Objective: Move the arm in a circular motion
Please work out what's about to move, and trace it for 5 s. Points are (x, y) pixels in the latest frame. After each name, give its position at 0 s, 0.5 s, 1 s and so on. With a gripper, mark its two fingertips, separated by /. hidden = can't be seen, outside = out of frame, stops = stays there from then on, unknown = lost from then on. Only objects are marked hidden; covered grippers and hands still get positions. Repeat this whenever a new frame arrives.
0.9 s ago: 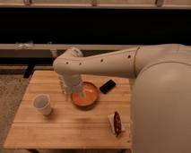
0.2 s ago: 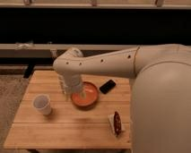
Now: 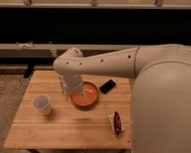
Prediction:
robot's right gripper: (69, 101)/(88, 99) (69, 101)/(88, 99) (69, 101)/(88, 99) (69, 101)/(88, 99) (82, 98)/(100, 99) (102, 88)/(120, 91) (105, 74)/(122, 76) (92, 67)/(107, 67) (72, 70)/(87, 67) (54, 78)/(71, 72) (42, 87)/(60, 79)

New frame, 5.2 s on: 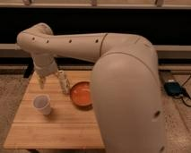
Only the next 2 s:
robot's right gripper: (44, 90)/(63, 81) (50, 97)/(71, 90) (66, 100)/(88, 96) (90, 98)/(111, 99) (108, 90)/(127, 96)

